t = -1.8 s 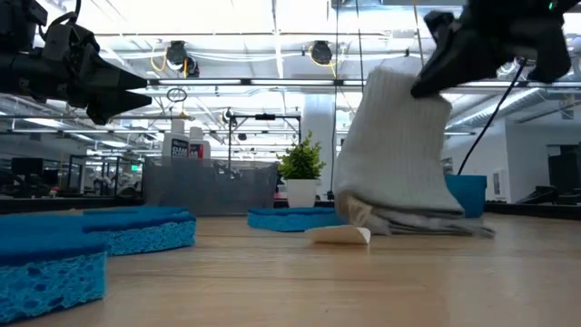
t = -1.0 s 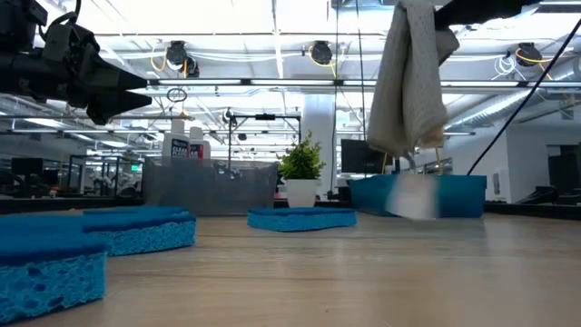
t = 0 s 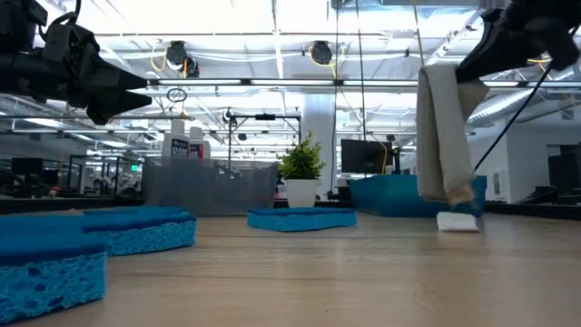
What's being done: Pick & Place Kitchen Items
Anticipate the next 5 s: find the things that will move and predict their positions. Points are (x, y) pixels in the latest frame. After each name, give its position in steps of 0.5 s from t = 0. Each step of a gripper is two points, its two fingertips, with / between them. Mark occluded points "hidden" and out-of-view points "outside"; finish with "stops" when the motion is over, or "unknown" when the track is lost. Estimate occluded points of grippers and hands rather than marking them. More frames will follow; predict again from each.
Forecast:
white towel with paper tag: (447, 138) (435, 152) (421, 161) (413, 163) (410, 175) (409, 184) (410, 190) stops
robot's right gripper: (452, 81)/(452, 81) (438, 102)/(438, 102) (423, 122)/(423, 122) (402, 135)/(402, 135) (400, 161)/(400, 161) (393, 169)/(393, 166) (393, 150)/(399, 137) (354, 122)/(354, 121) (380, 88)/(378, 90) (394, 56)/(393, 59) (417, 61)/(414, 68)

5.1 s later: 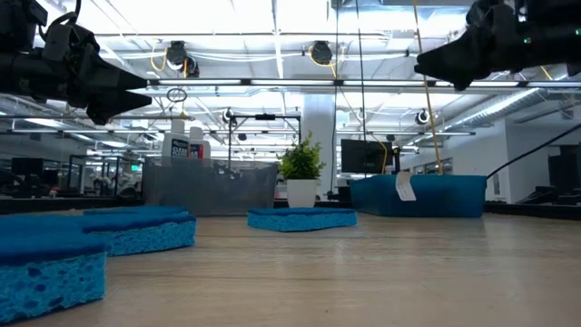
robot's left gripper: (152, 101)/(147, 84) (152, 101)/(147, 84) (152, 101)/(147, 84) (152, 100)/(147, 84) (152, 101)/(147, 84) (152, 98)/(147, 83) (153, 95)/(148, 73) (139, 76)/(123, 39) (44, 108)/outside outside outside
robot's right gripper: (418, 63)/(415, 70) (425, 69)/(423, 75) (431, 61)/(430, 65) (434, 66)/(434, 66) (449, 53)/(449, 53) (465, 65)/(465, 65) (438, 114)/(438, 114) stops

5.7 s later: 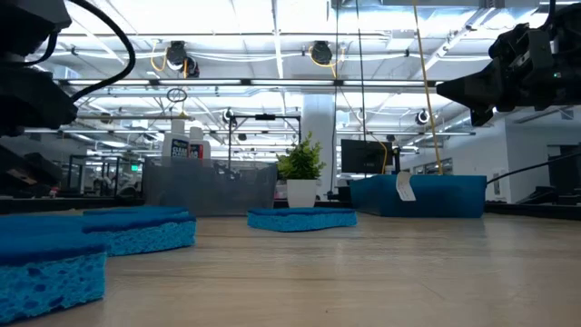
white waffle-weave towel: hidden (41, 118) (113, 103) (173, 80) (251, 85) (296, 102) (310, 97) (318, 95) (326, 102) stops
blue sponge: (136, 220) (136, 220) (159, 219) (174, 219) stops
robot's left gripper: outside (33, 104)/(31, 103) (133, 19)/(133, 19) (179, 4)/(179, 3) (240, 8)/(240, 8) (272, 19)/(272, 18) outside (316, 10)/(316, 9) (316, 22)/(317, 21) stops
robot's right gripper: (437, 116)/(437, 116) (437, 116)/(437, 116) (437, 116)/(437, 116) (437, 115)/(437, 115) (436, 100)/(436, 100) (466, 54)/(466, 54) (468, 47)/(468, 47) (447, 63)/(447, 63) (439, 62)/(439, 62) (446, 35)/(446, 35) (426, 29)/(426, 29)

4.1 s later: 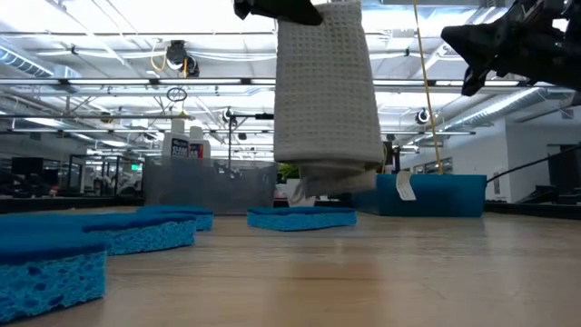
white waffle-weave towel: (328, 104) (328, 104) (328, 104) (329, 104) (328, 104) (329, 104) (330, 115) (333, 118) (334, 118) (340, 115) (347, 109)
robot's left gripper: (316, 21)/(317, 21) (317, 22)/(317, 21) (317, 22)/(317, 22) (316, 24)/(316, 23) (316, 24)/(316, 23) (316, 25)/(316, 24) (321, 37)/(321, 37) (322, 40)/(322, 39) (322, 38)/(323, 38) (323, 36)/(324, 35) (323, 15)/(332, 5)
robot's right gripper: (439, 61)/(439, 61) (447, 30)/(447, 30) (417, 33)/(417, 33) (394, 19)/(392, 23) outside/(377, 10) outside outside/(313, 5) (326, 36)/(323, 55) (327, 49)/(325, 60) (326, 55)/(326, 55) (331, 55)/(331, 55)

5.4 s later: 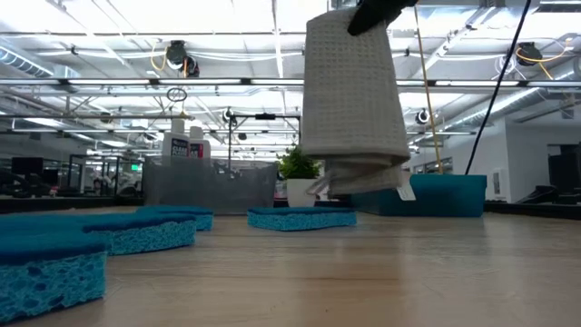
white waffle-weave towel: (353, 104) (378, 105) (395, 105) (395, 104) (413, 89) (412, 113) (411, 136) (409, 152) (407, 160) (406, 169) (406, 175)
robot's left gripper: outside outside outside (156, 31)/(140, 9) (126, 34)/(100, 12) (122, 49)/(96, 29) (133, 62)/(120, 47) stops
robot's right gripper: (346, 41)/(346, 41) (370, 41)/(370, 41) (377, 45)/(377, 46) (379, 45)/(379, 45) (401, 34)/(401, 34) (408, 54)/(408, 55) (399, 96)/(399, 96) (393, 123)/(393, 123) (395, 151)/(395, 150) (391, 163)/(391, 163) (390, 172)/(392, 165)

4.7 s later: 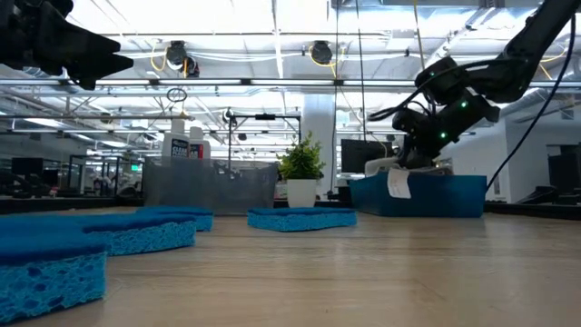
blue sponge: (301, 219) (301, 219) (301, 219) (301, 219) (303, 219) (315, 216) (335, 199) (343, 144) (335, 120) (328, 113) (324, 108)
robot's left gripper: (133, 61)/(120, 46) (133, 61)/(120, 46) (133, 61)/(120, 46) (133, 61)/(120, 46) (133, 61)/(120, 46) (133, 60)/(120, 45) (133, 60)/(120, 45) (134, 56)/(121, 39) (137, 39)/(125, 15) (169, 53)/(162, 33) (226, 67)/(229, 54)
robot's right gripper: (390, 172)/(390, 170) (390, 161)/(396, 150) (350, 88)/(359, 90) (314, 101)/(304, 106) (306, 219)/(287, 211) (360, 255)/(334, 252) (354, 243)/(346, 243) (337, 150)/(335, 150) (331, 130)/(331, 129) (321, 121)/(321, 120) (321, 121)/(321, 120)

